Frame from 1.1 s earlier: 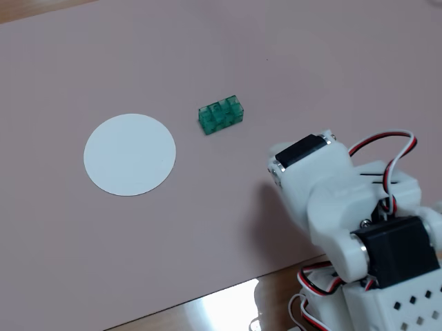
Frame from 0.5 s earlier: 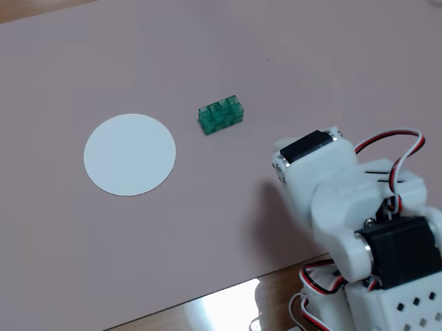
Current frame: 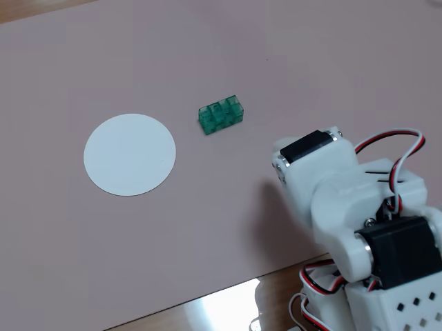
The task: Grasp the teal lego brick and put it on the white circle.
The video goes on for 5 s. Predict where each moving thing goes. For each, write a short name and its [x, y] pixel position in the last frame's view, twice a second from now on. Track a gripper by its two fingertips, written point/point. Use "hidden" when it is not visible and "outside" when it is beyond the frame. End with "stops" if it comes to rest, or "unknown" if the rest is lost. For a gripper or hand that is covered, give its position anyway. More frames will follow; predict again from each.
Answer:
teal lego brick: [221, 115] [221, 115] [221, 115] [221, 115] [221, 115] [221, 117] [205, 108] [178, 92] [120, 134] [124, 159] [124, 159]
gripper: [282, 155]/[282, 155] [282, 155]/[282, 155] [281, 128]/[281, 128] [258, 78]/[255, 70] [245, 131]/[222, 86] [233, 137]/[222, 119] [240, 131]/[233, 119] [186, 103]/[176, 88] [135, 141]/[124, 131] [137, 153]/[90, 117] [143, 81]/[137, 73]

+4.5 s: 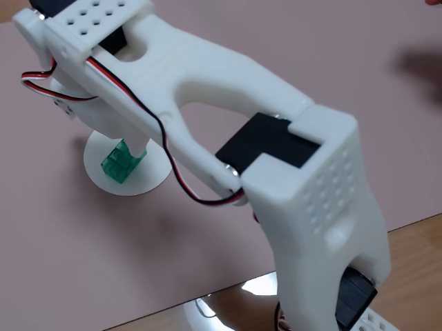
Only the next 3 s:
gripper: [137, 153]/[90, 117] [143, 81]/[137, 73] [242, 42]/[239, 33] [291, 94]/[289, 87] [280, 142]/[279, 137] [277, 157]/[275, 152] [276, 158]/[276, 157]

